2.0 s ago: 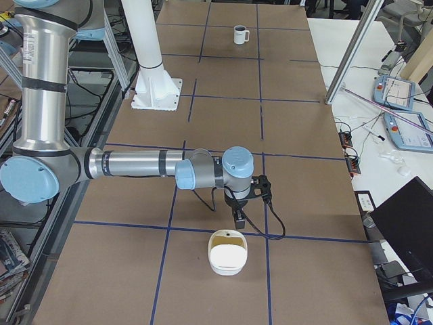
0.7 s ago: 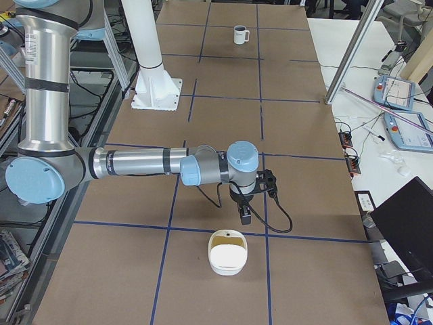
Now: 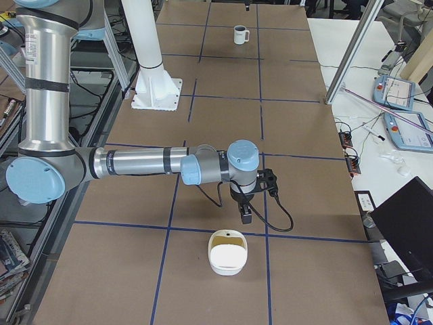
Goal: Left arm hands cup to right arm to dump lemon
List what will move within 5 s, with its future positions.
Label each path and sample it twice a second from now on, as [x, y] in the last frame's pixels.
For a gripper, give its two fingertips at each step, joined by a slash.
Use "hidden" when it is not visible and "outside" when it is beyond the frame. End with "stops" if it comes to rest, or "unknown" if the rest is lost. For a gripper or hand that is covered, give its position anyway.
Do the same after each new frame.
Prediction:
white mug: [240, 35] [240, 35] [240, 35] [240, 35] [240, 35] [246, 33] [253, 30] [260, 27] [263, 34] [261, 44] [257, 52]
robot's left gripper: [248, 8]/[248, 13] [244, 21]/[244, 25] [242, 25]/[241, 29] [241, 27]/[241, 30] [241, 29]/[240, 31] [241, 29]/[241, 29] [250, 23]/[250, 23] [258, 19]/[258, 20] [261, 27]/[261, 27] [259, 37]/[259, 37] [252, 46]/[252, 47]
robot's right gripper: [240, 198]/[245, 220] [239, 198]/[245, 220] [239, 198]/[244, 221] [239, 198]/[244, 221] [239, 199]/[244, 221] [241, 197]/[246, 219] [257, 175]/[267, 195] [266, 137]/[283, 150] [261, 102]/[277, 110] [243, 70]/[257, 75] [230, 60]/[243, 66]

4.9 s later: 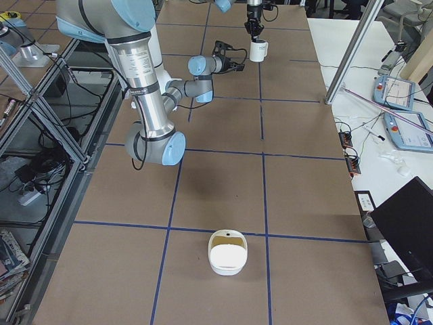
white mug: [258, 51] [248, 57] [242, 59] [239, 58] [238, 58] [237, 58] [236, 58] [236, 58] [235, 59] [245, 65] [255, 75]
robot's left gripper: [253, 44]/[254, 45] [243, 52]/[244, 52] [235, 53]/[236, 53] [232, 52]/[232, 52] [231, 53]/[231, 53] [231, 53]/[231, 53] [230, 53]/[230, 53] [228, 52]/[231, 53] [229, 39]/[235, 42] [240, 28]/[244, 32] [247, 19]/[247, 26]
robot's right gripper: [231, 61]/[244, 66] [229, 60]/[242, 66] [231, 61]/[243, 66] [233, 62]/[245, 67] [231, 62]/[243, 67] [230, 60]/[243, 66] [230, 60]/[243, 65] [228, 59]/[239, 64] [228, 60]/[239, 65] [232, 64]/[242, 68] [254, 76]/[263, 82]

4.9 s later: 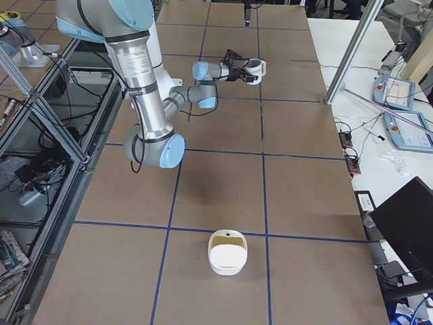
white mug: [254, 71] [257, 92] [260, 113] [260, 135] [247, 163] [238, 186] [237, 190] [237, 194] [229, 203] [225, 207] [222, 212]
yellow-green lemon: hidden hidden hidden [259, 135] [246, 162] [237, 183] hidden hidden hidden hidden hidden
robot's left gripper: [247, 21]/[247, 27] [247, 11]/[245, 19] [245, 10]/[244, 18] [246, 11]/[245, 19] stops
robot's right gripper: [250, 73]/[259, 79] [270, 94]/[278, 102] [271, 114]/[278, 126] [252, 130]/[257, 147] [240, 156]/[242, 176] [238, 175]/[236, 195] [240, 182]/[238, 198] [237, 185]/[234, 195] [231, 194]/[228, 200] [221, 201]/[219, 202] [220, 208]/[219, 204]

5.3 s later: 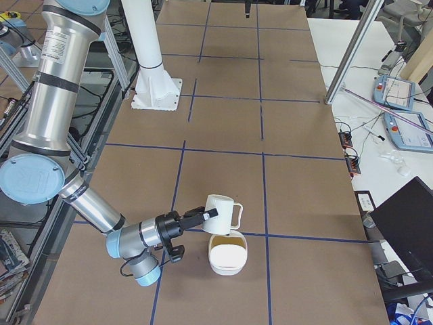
white mug: [221, 215] [221, 214] [222, 212] [223, 211] [232, 202] [243, 192] [255, 177] [269, 156] [283, 135] [289, 114] [276, 92]
robot's left gripper: [249, 12]/[248, 20] [249, 12]/[248, 20] [250, 12]/[248, 20] [249, 12]/[248, 20] [249, 12]/[248, 20] [249, 13]/[248, 21] [250, 13]/[249, 21] [253, 15]/[251, 22] [255, 18]/[254, 25] [257, 25]/[256, 31] [256, 26]/[258, 31]
robot's right gripper: [219, 211]/[219, 207] [219, 211]/[219, 207] [221, 210]/[220, 204] [221, 206]/[221, 205] [228, 193]/[229, 202] [241, 177]/[241, 195] [253, 167]/[254, 190] [269, 154]/[274, 176] [278, 134]/[286, 150] [283, 110]/[292, 122] [275, 90]/[283, 97]

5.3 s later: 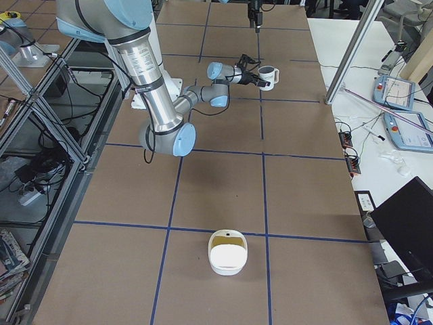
white mug: [267, 78] [259, 72] [255, 69] [255, 68] [254, 67] [254, 66] [254, 66] [257, 66] [265, 62] [267, 46] [263, 32]
robot's left gripper: [252, 29]/[258, 34] [247, 39]/[251, 42] [247, 45]/[251, 48] [250, 48]/[254, 52] [250, 54]/[254, 57] [248, 57]/[252, 60] [250, 60]/[250, 60] [252, 61]/[252, 61] [263, 56]/[263, 56] [268, 40]/[268, 40] [261, 26]/[261, 26]
robot's right gripper: [262, 79]/[270, 84] [252, 72]/[259, 77] [251, 70]/[258, 74] [250, 69]/[257, 72] [249, 68]/[256, 71] [249, 68]/[256, 71] [247, 67]/[256, 70] [247, 67]/[255, 71] [245, 67]/[253, 71] [251, 66]/[259, 72] [272, 79]/[280, 87]

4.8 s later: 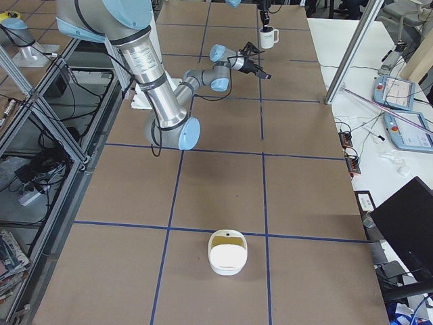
white mug: [268, 38] [257, 28] [248, 24] [245, 26] [243, 30] [241, 34] stops
robot's left gripper: [265, 31]/[265, 31] [255, 20]/[255, 21] [246, 18]/[246, 18] [243, 20]/[243, 20] [240, 27]/[240, 27] [240, 28]/[241, 30] [244, 12]/[242, 18] outside/[238, 0] stops
robot's right gripper: [264, 71]/[271, 79] [280, 90]/[287, 100] [288, 107]/[294, 121] [280, 132]/[289, 147] [268, 144]/[276, 160] [266, 148]/[273, 165] [265, 154]/[272, 171] [252, 177]/[260, 195] [229, 203]/[234, 225] [223, 213]/[226, 236] [223, 213]/[225, 237]

